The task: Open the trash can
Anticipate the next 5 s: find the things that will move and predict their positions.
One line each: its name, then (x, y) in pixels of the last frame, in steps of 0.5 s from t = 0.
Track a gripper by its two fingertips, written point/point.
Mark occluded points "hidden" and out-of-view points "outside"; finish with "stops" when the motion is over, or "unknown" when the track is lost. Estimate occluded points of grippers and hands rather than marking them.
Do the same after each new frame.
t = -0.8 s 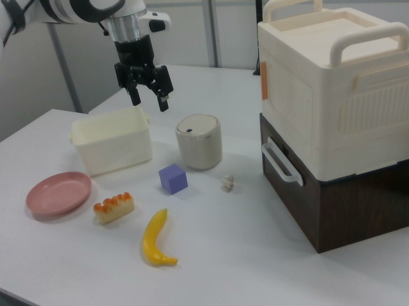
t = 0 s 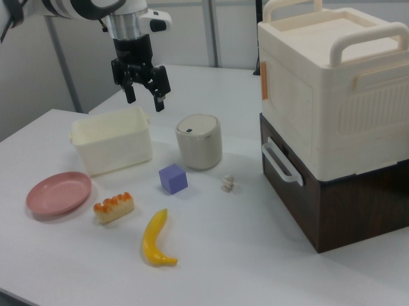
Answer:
black robot gripper: (131, 102)/(160, 110) (131, 102)/(159, 110) (130, 103)/(159, 110) (130, 103)/(159, 110) (130, 103)/(159, 110) (130, 104)/(158, 111) (141, 105)/(163, 111) (164, 106)/(176, 110) (185, 108)/(188, 109) (187, 113)/(189, 114) (188, 118)/(190, 119)

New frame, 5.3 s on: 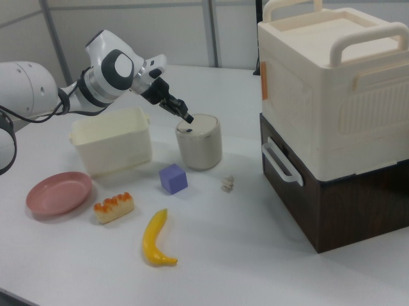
small beige trash can: (199, 142) (199, 142) (199, 142) (199, 142) (199, 142) (199, 141) (199, 140) (200, 137) (200, 134) stops
black robot gripper: (189, 120)/(191, 122) (189, 126)/(191, 127) (189, 132)/(192, 133) (190, 129)/(193, 130) (191, 126)/(194, 128) (192, 123)/(195, 124) (191, 119)/(194, 120) (175, 113)/(184, 117) (159, 108)/(175, 114) (146, 104)/(167, 112) (139, 104)/(162, 113)

